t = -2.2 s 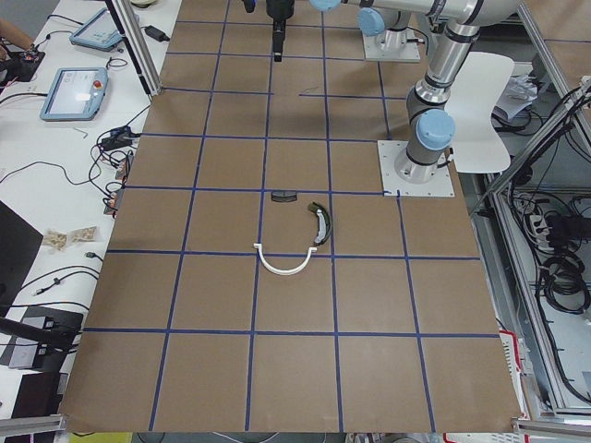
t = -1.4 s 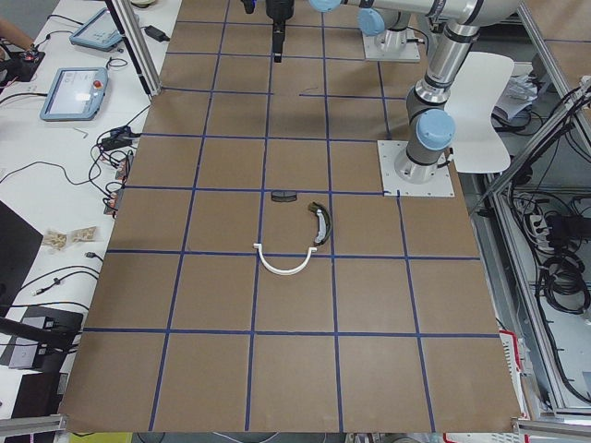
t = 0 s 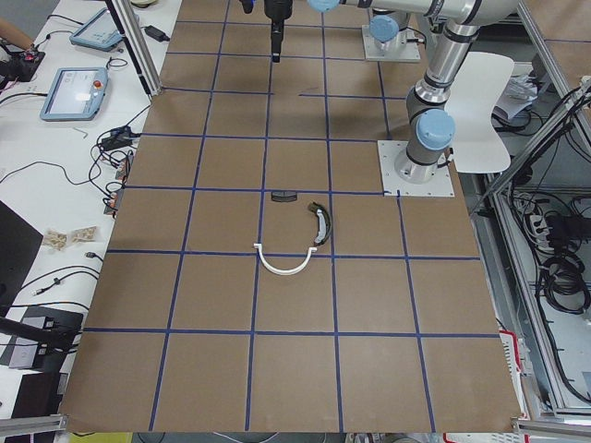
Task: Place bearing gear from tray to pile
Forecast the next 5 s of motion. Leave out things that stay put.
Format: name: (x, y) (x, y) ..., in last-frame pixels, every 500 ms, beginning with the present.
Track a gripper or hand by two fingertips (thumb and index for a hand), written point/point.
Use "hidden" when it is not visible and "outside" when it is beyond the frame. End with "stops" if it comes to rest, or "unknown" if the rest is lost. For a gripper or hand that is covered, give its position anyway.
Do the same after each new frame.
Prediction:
small black bearing gear: hidden hidden (267, 37) (279, 65) (288, 88) (290, 92) (291, 95) stops
robot's left gripper: (276, 63)/(278, 45) (276, 63)/(278, 45) (277, 63)/(278, 46) (277, 63)/(278, 46) (277, 63)/(278, 46) (277, 63)/(278, 46) (276, 68)/(277, 50) (272, 91)/(271, 74) (279, 101)/(279, 85) (283, 106)/(283, 92) (286, 105)/(287, 90)
robot's right gripper: outside (264, 14)/(264, 11) (274, 50)/(274, 48) (287, 85)/(288, 82) (295, 95)/(295, 93) (292, 96)/(293, 88) (271, 66)/(273, 55) (265, 26)/(268, 15) outside outside outside

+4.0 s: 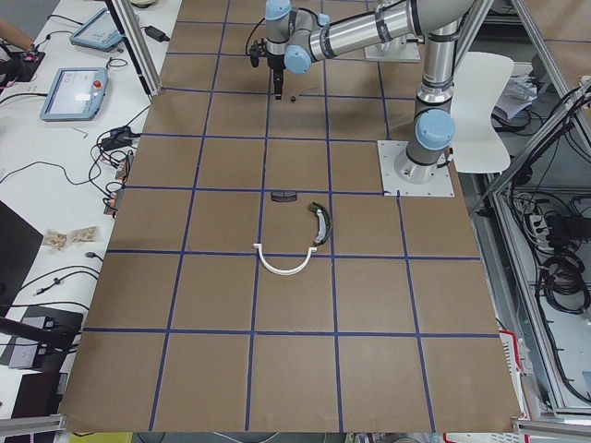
small black bearing gear: (293, 98) (293, 98) (293, 98) (293, 98) (293, 98) (293, 99) (285, 114) (276, 133) (267, 151) (269, 177) (275, 205)
robot's left gripper: (279, 100)/(279, 85) (283, 106)/(283, 91) (286, 105)/(286, 91) (290, 106)/(290, 92) (291, 105)/(292, 95) (292, 103)/(292, 99) (287, 99)/(287, 95) (272, 113)/(272, 109) (264, 147)/(264, 143) (275, 203)/(275, 198) (276, 231)/(277, 225)
robot's right gripper: outside outside outside outside outside outside outside outside outside (260, 15)/(260, 13) (261, 48)/(262, 45)

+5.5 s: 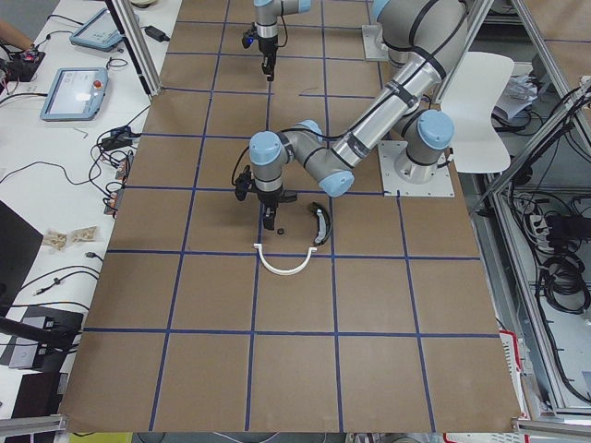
small black bearing gear: (270, 78) (277, 86) (284, 94) (287, 98) (287, 98) (287, 98) (287, 98) (287, 98) (284, 103) (273, 118) (263, 133)
hand on the left: (25, 53)/(31, 50) (25, 53)/(32, 50) (26, 53)/(32, 50) (26, 52)/(33, 49) (27, 52)/(33, 49) (27, 52)/(33, 49) (27, 52)/(33, 49) outside outside outside (4, 48)/(10, 44)
robot's left gripper: (271, 230)/(275, 209) (268, 198)/(272, 177) (268, 159)/(269, 141) (269, 140)/(267, 123) (270, 127)/(267, 111) (273, 110)/(269, 95) (283, 102)/(280, 88) (287, 104)/(285, 92) (286, 101)/(286, 97) (275, 98)/(274, 94) (261, 122)/(261, 118)
robot's right gripper: (271, 81)/(272, 78) (285, 98)/(286, 95) (282, 94)/(286, 86) (265, 57)/(270, 46) (275, 21)/(276, 9) (285, 3)/outside stops

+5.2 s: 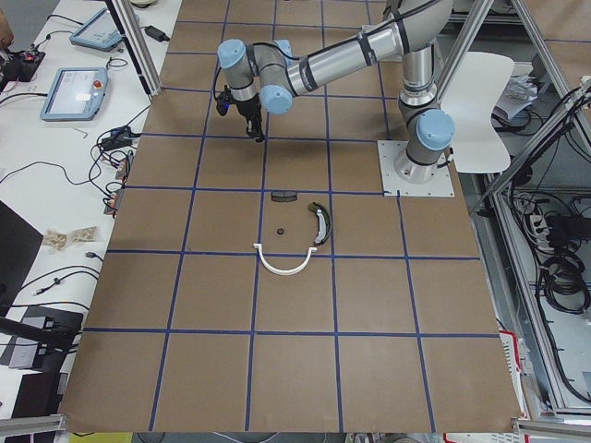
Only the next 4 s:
small black bearing gear: (260, 138) (266, 183) (271, 213) (275, 218) stops
hand on the left: (4, 48)/(10, 44) (19, 46)/(25, 42) (28, 46)/(34, 43) (27, 50)/(33, 47) stops
robot's left gripper: (260, 141)/(260, 136) (263, 193)/(264, 188) (271, 218)/(272, 213) (269, 221)/(273, 205) (265, 182)/(268, 161) (264, 104)/(264, 85) (274, 71)/(275, 53) (286, 73)/(286, 55) (287, 73)/(287, 55)
robot's right gripper: (288, 2)/outside (288, 1)/outside outside outside outside outside outside stops

